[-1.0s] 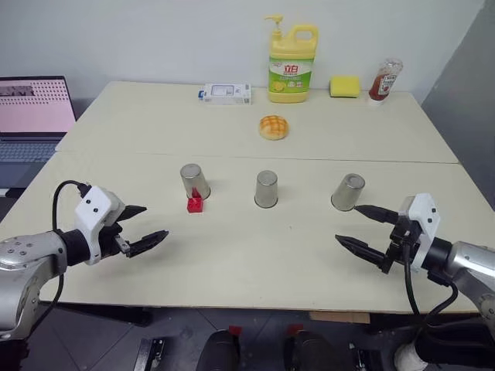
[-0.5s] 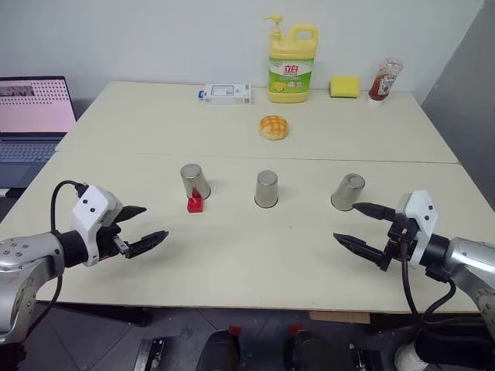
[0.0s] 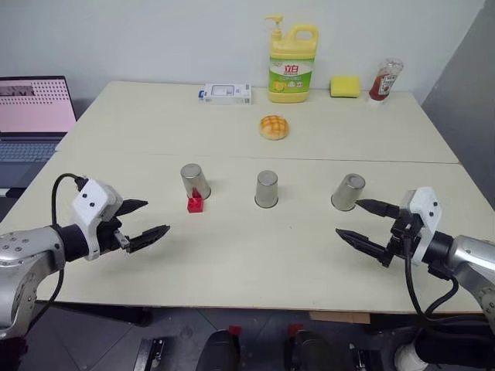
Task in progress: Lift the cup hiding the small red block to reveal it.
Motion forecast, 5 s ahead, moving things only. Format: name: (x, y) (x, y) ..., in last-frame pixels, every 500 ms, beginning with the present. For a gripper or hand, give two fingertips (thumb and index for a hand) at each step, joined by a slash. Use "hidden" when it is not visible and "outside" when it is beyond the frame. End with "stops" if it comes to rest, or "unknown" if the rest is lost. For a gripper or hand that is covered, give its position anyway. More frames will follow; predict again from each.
small red block: (195, 205) (195, 205) (195, 205) hidden hidden hidden hidden hidden hidden hidden (255, 197)
steel cup: (195, 182) (195, 182) (200, 181) (227, 176) (254, 171) (265, 189) (265, 189) (265, 189) (274, 183) (284, 177) (292, 175)
steel cup: (266, 189) (266, 189) (262, 190) (245, 192) (227, 195) (200, 188) (193, 186) (186, 184) (184, 184) (181, 184) (177, 185)
left gripper: (148, 202)/(170, 226) (157, 198)/(177, 223) (159, 198)/(178, 223) (160, 197)/(178, 223) (160, 197)/(179, 223) (171, 198)/(187, 225) (181, 197)/(195, 226) (191, 197)/(203, 228) (192, 199)/(204, 230) stops
right gripper: (355, 202)/(336, 230) (359, 203)/(338, 230) (359, 204)/(338, 230) (360, 204)/(338, 230) (360, 204)/(339, 230) (340, 197)/(319, 221) (315, 188)/(294, 211) (289, 179)/(268, 200) (289, 172)/(271, 189) (293, 167)/(278, 178) (297, 165)/(282, 173)
hand on the right: outside outside (233, 160)/(211, 147) (247, 167)/(227, 157) (261, 175)/(243, 167) outside outside outside outside outside outside

